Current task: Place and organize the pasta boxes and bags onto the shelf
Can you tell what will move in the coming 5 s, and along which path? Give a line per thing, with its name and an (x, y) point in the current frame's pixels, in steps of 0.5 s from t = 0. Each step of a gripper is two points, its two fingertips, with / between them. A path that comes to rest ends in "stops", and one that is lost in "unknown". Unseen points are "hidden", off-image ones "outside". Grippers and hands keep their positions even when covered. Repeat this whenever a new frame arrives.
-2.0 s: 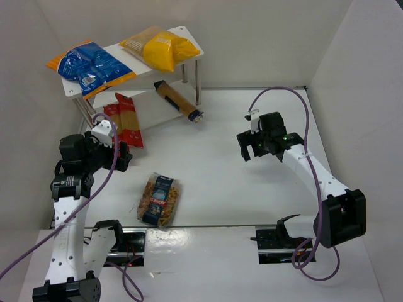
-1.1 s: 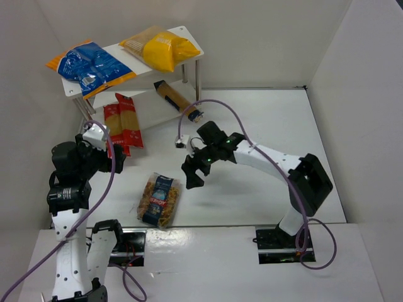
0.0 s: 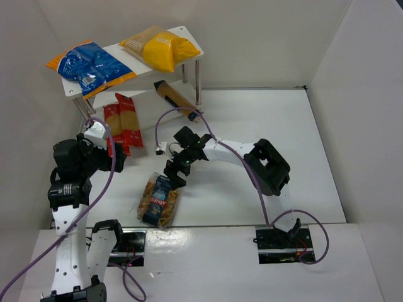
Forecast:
clear pasta bag with dark blue label: (159, 201) (157, 202) (163, 196) (176, 166) (178, 166) (180, 167) (179, 171) (178, 173) (179, 172) (167, 169) (150, 201)
robot's left gripper: (103, 148)/(126, 154) (103, 148)/(126, 154) (104, 147)/(127, 154) (119, 148)/(139, 158) (154, 156)/(161, 173) (166, 167)/(164, 182) (166, 169)/(163, 185) (171, 173)/(168, 187) (173, 178)/(171, 185) (159, 162)/(159, 170) (160, 159)/(160, 161)
robot's right gripper: (172, 189)/(174, 173) (166, 190)/(166, 189) (177, 181)/(176, 180) (187, 160)/(187, 159) (194, 154)/(194, 153) (195, 157)/(195, 156) (192, 161)/(192, 160) (190, 163)/(189, 162) (189, 161)/(188, 160) (193, 158)/(193, 139) (205, 149)/(210, 131)

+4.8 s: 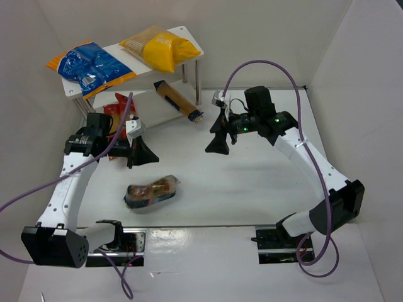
clear pasta bag with dark blue label: (152, 193) (147, 213) (149, 216) (149, 217) (150, 215) (159, 207) (168, 195) (174, 184) (176, 179) (177, 176) (176, 169)
robot's left gripper: (159, 160)/(159, 160) (153, 157)/(160, 177) (143, 176)/(148, 196) (155, 185)/(156, 203) (157, 194)/(158, 208) (164, 200)/(164, 200) (180, 173)/(180, 173) (180, 166)/(180, 166) (180, 163)/(180, 163) (180, 162)/(180, 162) (178, 157)/(178, 157)
robot's right gripper: (205, 149)/(210, 131) (205, 150)/(211, 132) (205, 152)/(211, 135) (205, 153)/(210, 137) (206, 151)/(213, 135) (223, 141)/(234, 123) (232, 138)/(246, 120) (234, 140)/(248, 123) stops

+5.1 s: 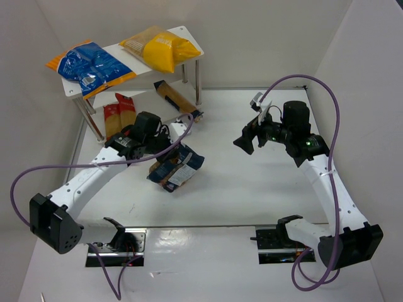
clear pasta bag with dark blue label: (176, 167) (169, 156) (162, 140) (157, 131) (155, 142) (157, 139) (156, 132) (153, 126) (148, 119) (146, 116) (145, 114)
robot's left gripper: (177, 155)/(177, 155) (170, 145)/(170, 145) (160, 126)/(160, 126) (150, 109)/(150, 109) (155, 129)/(155, 129) (158, 122)/(158, 122) (153, 117)/(153, 117) (152, 110)/(152, 110) (145, 105)/(145, 105) (136, 99)/(136, 99) (135, 96)/(135, 96)
robot's right gripper: (234, 141)/(248, 125) (234, 142)/(247, 126) (234, 142)/(248, 126) (233, 144)/(247, 129) (233, 144)/(247, 129) (235, 144)/(248, 129) (237, 143)/(251, 130) (243, 141)/(258, 129) stops

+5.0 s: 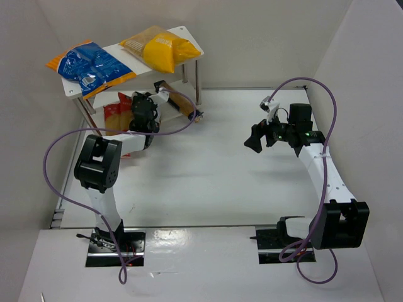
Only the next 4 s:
robot's left gripper: (135, 96)/(135, 96) (134, 94)/(136, 95) (123, 87)/(139, 96) (129, 88)/(147, 99) (148, 119)/(164, 136) (148, 148)/(164, 161) (139, 157)/(157, 165) stops
robot's right gripper: (245, 143)/(258, 131) (245, 144)/(258, 131) (244, 144)/(257, 131) (244, 145)/(256, 132) (246, 143)/(259, 129) (257, 140)/(278, 131) (265, 147)/(288, 143) stops

